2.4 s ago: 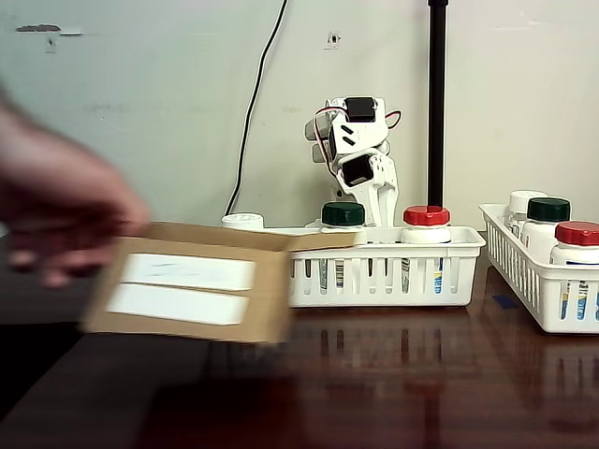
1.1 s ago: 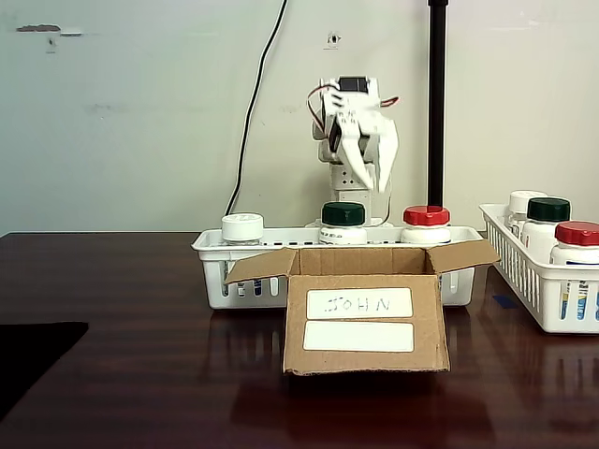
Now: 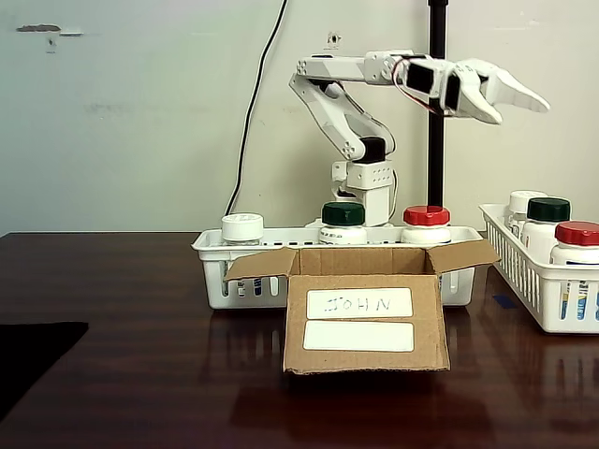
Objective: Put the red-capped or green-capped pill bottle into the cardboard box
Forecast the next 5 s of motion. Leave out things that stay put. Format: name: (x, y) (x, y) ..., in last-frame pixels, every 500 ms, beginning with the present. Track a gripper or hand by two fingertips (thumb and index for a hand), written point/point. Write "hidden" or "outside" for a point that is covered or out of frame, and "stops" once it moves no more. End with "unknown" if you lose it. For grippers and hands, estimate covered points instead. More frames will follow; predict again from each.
red-capped pill bottle: (425, 253) (425, 253) (425, 253) (427, 253) (424, 252) (411, 222) (395, 173) (292, 142) (297, 190) (344, 238) (363, 267)
green-capped pill bottle: (545, 243) (545, 243) (545, 243) (545, 243) (547, 242) (548, 241) (546, 241) (541, 235) (500, 158) (460, 106) (434, 113)
white robot gripper: (500, 122)/(548, 109) (537, 178)/(576, 167) (534, 201)/(577, 191) (529, 205)/(576, 196) (533, 201)/(577, 195) (541, 202)/(577, 198) (548, 209)/(576, 204) (553, 204)/(573, 200) (519, 119)/(543, 124) (481, 60)/(512, 75) (450, 63)/(487, 84)
human hand: outside (328, 215)/(363, 195) (342, 229)/(371, 210) (404, 237)/(420, 211) (429, 238)/(438, 208) (411, 207)/(422, 178) (385, 156)/(399, 129) (275, 119)/(294, 93) (286, 157)/(282, 160) (330, 188)/(307, 213) outside

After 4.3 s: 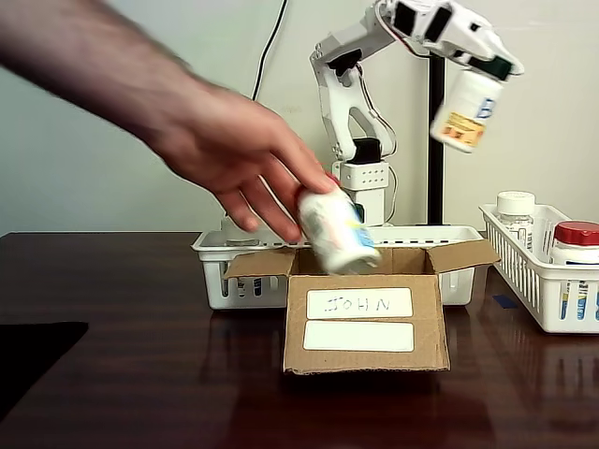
red-capped pill bottle: (336, 226) (355, 256) (374, 285) (382, 297) (382, 297) (382, 297) (382, 297) (382, 297) hidden hidden hidden
green-capped pill bottle: (471, 103) (445, 110) (419, 118) (395, 150) (373, 199) (352, 247) (347, 257) (347, 257) hidden hidden hidden
white robot gripper: (493, 58)/(521, 71) (462, 62)/(497, 80) (432, 66)/(473, 89) (398, 83)/(452, 109) (364, 109)/(433, 135) (329, 134)/(414, 162) (333, 153)/(377, 165) (343, 174)/(357, 174) (349, 203)/(367, 203) (355, 231)/(377, 232) (375, 241)/(390, 240)
human hand: (330, 188)/(307, 213) outside outside outside outside outside outside (241, 254)/(223, 282) outside outside outside

